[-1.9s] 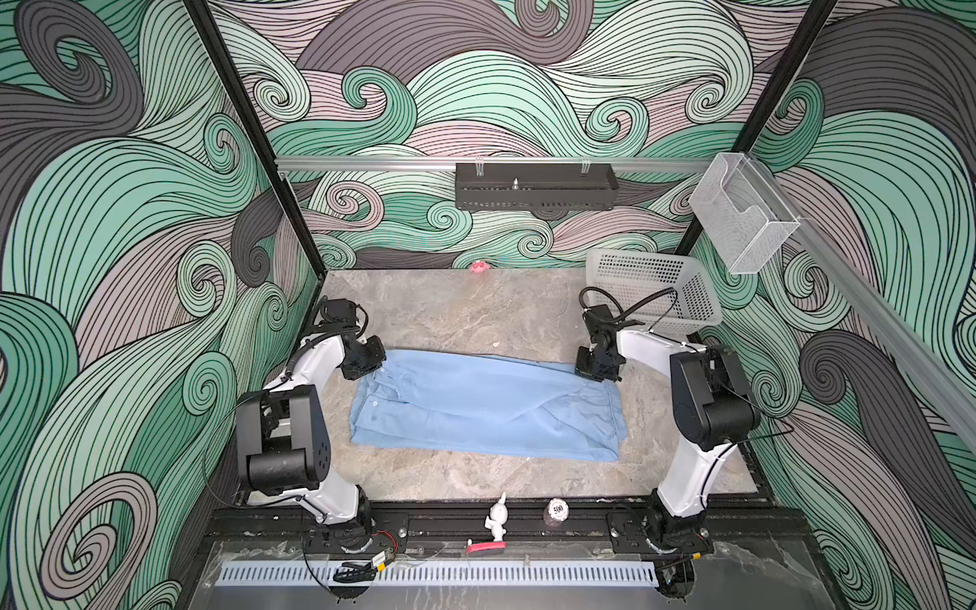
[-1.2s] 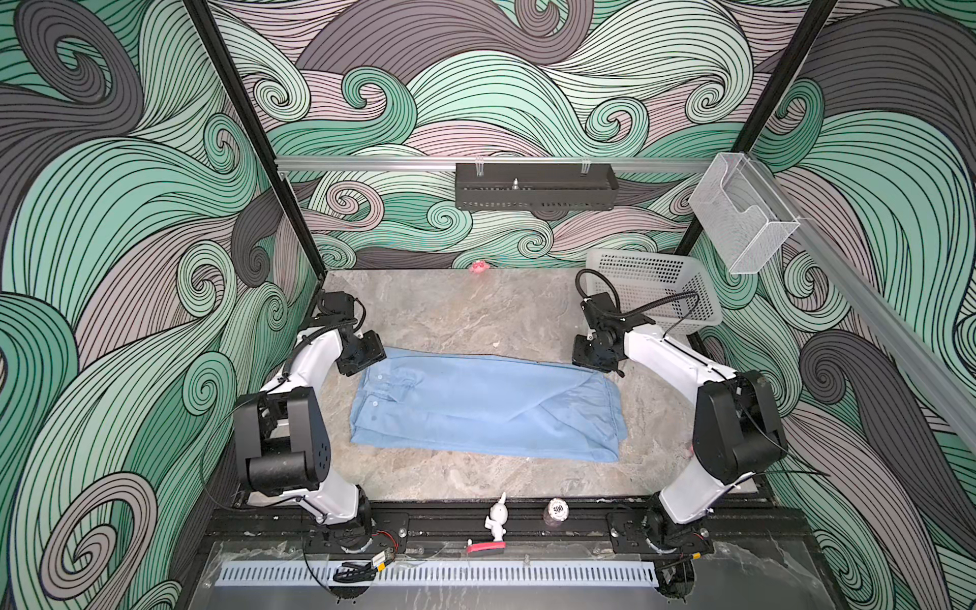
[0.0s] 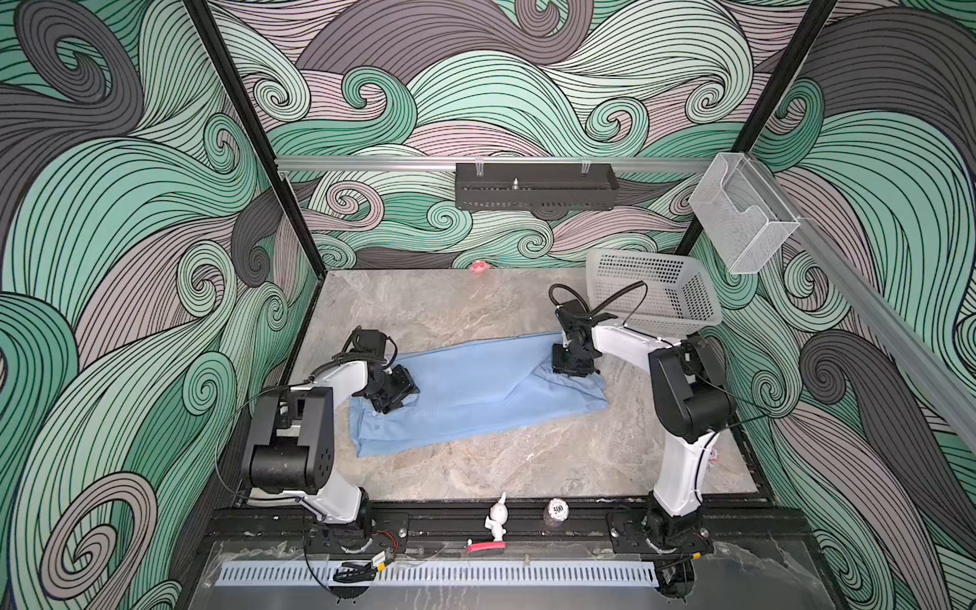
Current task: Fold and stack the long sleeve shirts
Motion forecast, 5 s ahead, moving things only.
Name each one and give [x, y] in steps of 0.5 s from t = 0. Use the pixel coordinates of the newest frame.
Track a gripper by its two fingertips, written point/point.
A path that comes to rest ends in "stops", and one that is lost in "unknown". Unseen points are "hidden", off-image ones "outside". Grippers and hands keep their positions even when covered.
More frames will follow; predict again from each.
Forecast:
light blue long sleeve shirt: [474, 392] [466, 393] [458, 393] [455, 392] [471, 387] [500, 379] [511, 372] stops
robot's left gripper: [404, 405]/[419, 392] [417, 420]/[431, 405] [401, 364]/[420, 354] [394, 389]/[414, 385] [416, 414]/[431, 410] [477, 409]/[489, 403] [476, 387]/[494, 379] [440, 439]/[462, 430] [441, 452]/[461, 442] [458, 444]/[475, 433] [475, 446]/[482, 441]
robot's right gripper: [554, 371]/[568, 373] [528, 324]/[542, 323] [551, 337]/[571, 342] [531, 375]/[551, 386] [536, 336]/[549, 344] [528, 313]/[541, 320] [542, 306]/[561, 315] [564, 388]/[587, 400] [562, 447]/[586, 462] [542, 435]/[561, 450] [534, 435]/[551, 449]

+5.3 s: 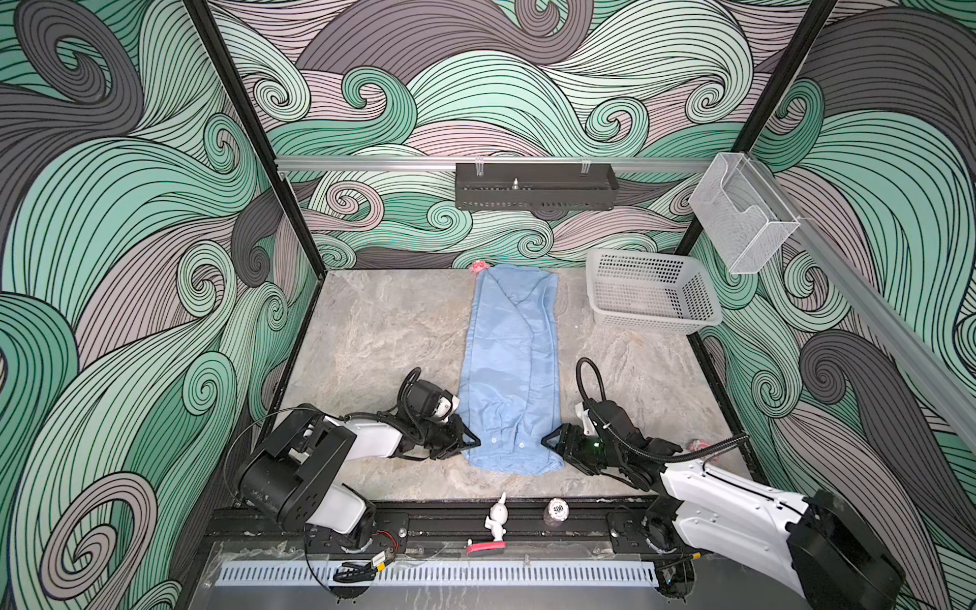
light blue long sleeve shirt: [511, 372] [510, 375] [513, 383] [514, 388] [517, 385] [518, 366] [519, 346] [520, 343] stops
robot's left gripper: [475, 447]/[479, 445] [474, 450]/[474, 450] [476, 455]/[476, 455] [475, 465]/[475, 465] [481, 451]/[482, 451] [492, 421]/[492, 421] [499, 366]/[499, 365] [503, 348]/[503, 348] [503, 339]/[503, 339] [488, 331]/[497, 314] [477, 335]/[487, 320]
robot's right gripper: [543, 444]/[561, 457] [530, 452]/[536, 456] [544, 468]/[545, 468] [547, 466]/[547, 466] [551, 463]/[552, 464] [549, 414]/[549, 415] [545, 361]/[546, 363] [543, 347]/[544, 349] [543, 336]/[544, 341] [544, 313]/[551, 333] [556, 315]/[568, 333]

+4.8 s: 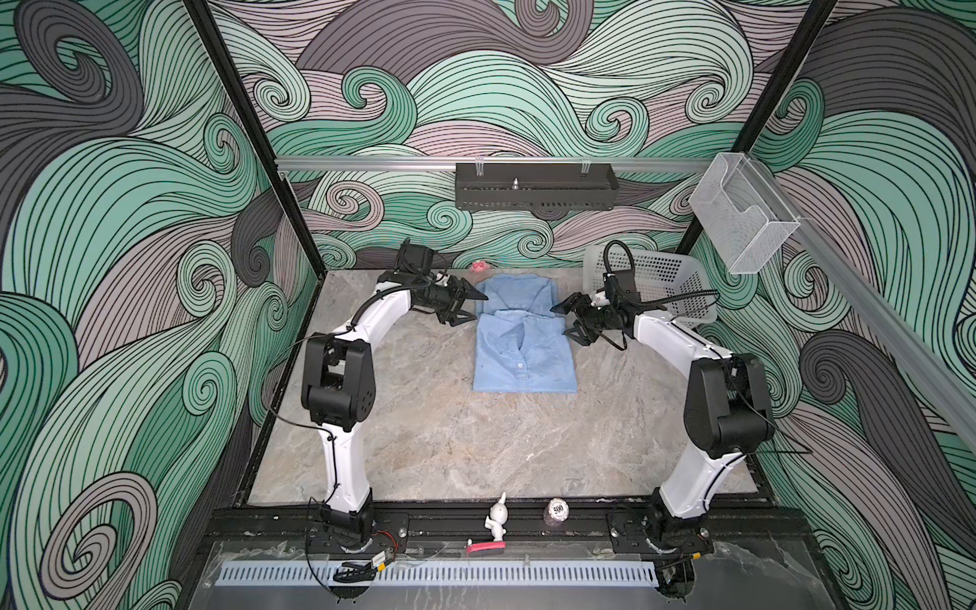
light blue long sleeve shirt: [523, 337] [523, 337] [521, 341] [517, 362] [515, 371] [515, 371] [503, 386] [497, 393] stops
robot's left gripper: [478, 317]/[488, 299] [497, 365]/[509, 352] [505, 382]/[516, 372] [464, 387]/[478, 376] [459, 389]/[477, 384] [479, 402]/[496, 400] [438, 408]/[457, 409] [416, 373]/[438, 373] [401, 406]/[418, 394] stops
robot's right gripper: [552, 310]/[564, 331] [555, 328]/[565, 336] [537, 341]/[546, 343] [518, 386]/[530, 388] [534, 333]/[551, 335] [546, 356]/[562, 357] [532, 393]/[548, 394] [516, 396]/[534, 396] [501, 376]/[519, 376] [476, 366]/[493, 366] [478, 392]/[491, 393]

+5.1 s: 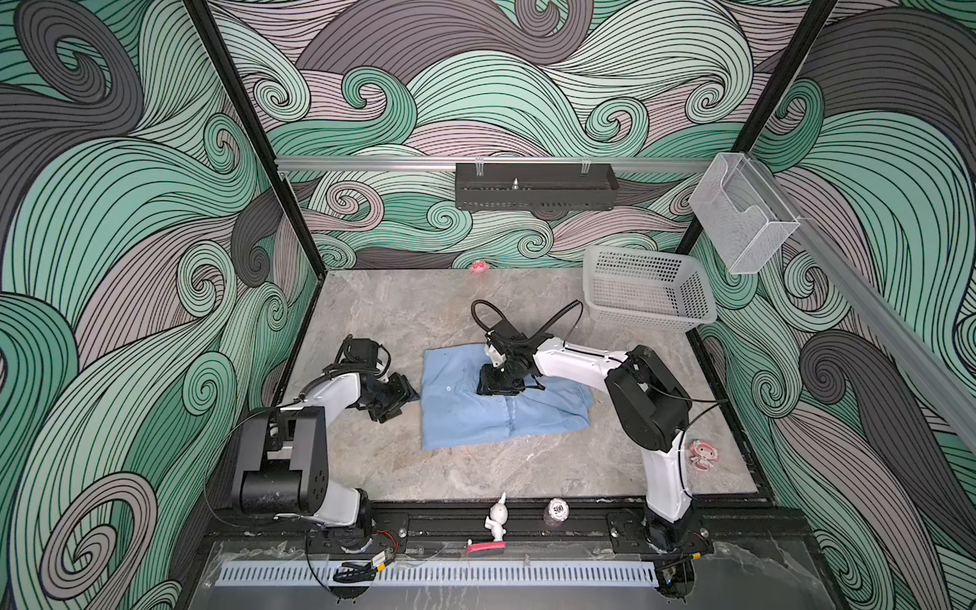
robot's left gripper: [402, 411]/[419, 397] [411, 409]/[425, 395] [421, 400]/[434, 387] [433, 395]/[443, 385] [435, 386]/[436, 386] [469, 379]/[470, 378] [477, 382]/[478, 382] [473, 374]/[473, 373] [475, 374]/[475, 374] [475, 373]/[475, 373] [505, 360]/[505, 360]
robot's right gripper: [479, 392]/[494, 392] [490, 383]/[510, 382] [504, 396]/[511, 396] [501, 397]/[507, 397] [490, 398]/[494, 399] [474, 398]/[478, 399] [474, 395]/[477, 397] [484, 385]/[497, 392] [551, 362]/[562, 367] [547, 381]/[553, 384] [539, 387]/[545, 390]

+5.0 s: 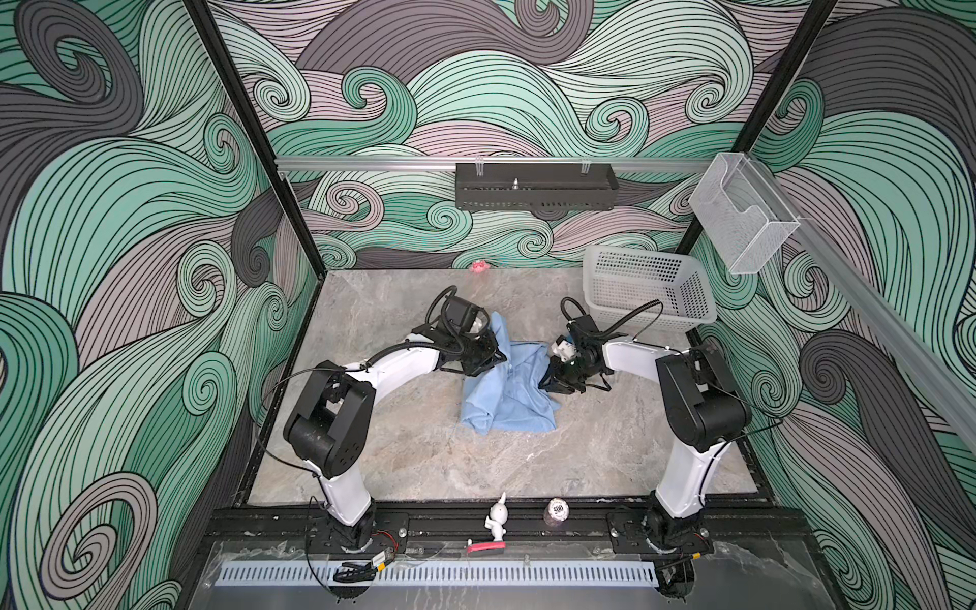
robot's left gripper: [505, 360]/[505, 360] [528, 368]/[528, 368] [532, 378]/[532, 378] [533, 376]/[534, 375] [542, 376]/[543, 376] [546, 376]/[547, 375] [537, 367]/[548, 363] [511, 363]/[521, 357] [506, 361]/[517, 355] [494, 373]/[503, 367] [472, 388]/[482, 380]
robot's right gripper: [539, 387]/[545, 390] [539, 390]/[546, 393] [542, 385]/[553, 391] [552, 394]/[559, 399] [550, 394]/[556, 397] [550, 394]/[556, 397] [562, 378]/[573, 384] [547, 368]/[554, 371] [546, 393]/[555, 397] [528, 412]/[537, 414] [530, 419]/[538, 421]

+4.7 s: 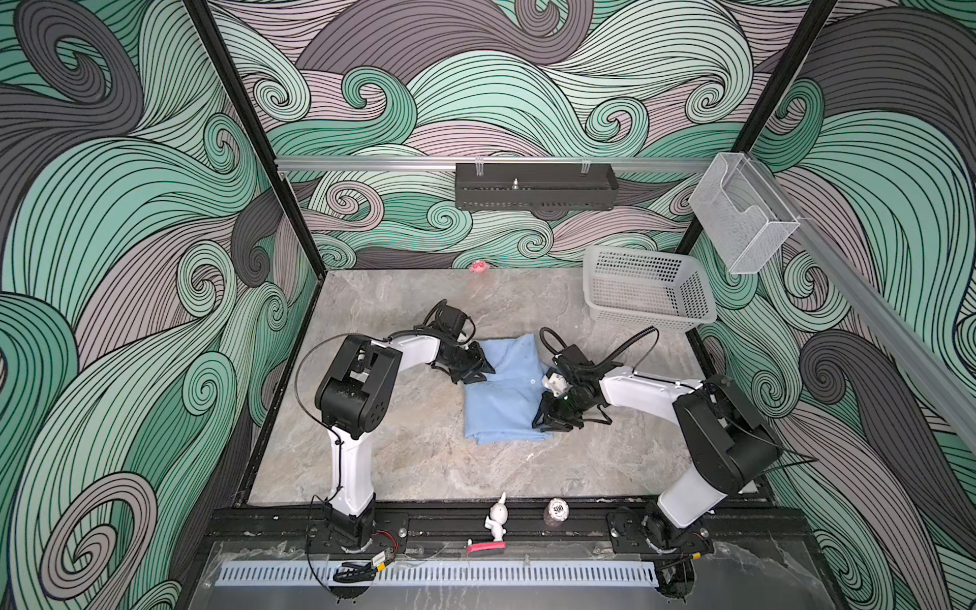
light blue long sleeve shirt: [506, 390] [501, 392] [496, 394] [493, 395] [493, 395] [486, 387] [466, 372] [459, 368] stops
robot's left gripper: [485, 378]/[493, 372] [468, 372]/[480, 363] [477, 351]/[486, 344] [499, 355]/[507, 349] [473, 335]/[482, 328] [456, 374]/[463, 366] [430, 361]/[437, 352] [421, 335]/[441, 325] [466, 387]/[498, 408] [475, 392]/[498, 420] [458, 374]/[477, 399]
robot's right gripper: [534, 427]/[542, 429] [529, 411]/[537, 413] [529, 411]/[537, 413] [529, 412]/[537, 413] [529, 412]/[537, 413] [524, 409]/[531, 410] [499, 377]/[506, 378] [503, 348]/[516, 350] [557, 375]/[571, 375] [579, 379]/[593, 380] [583, 380]/[598, 380]

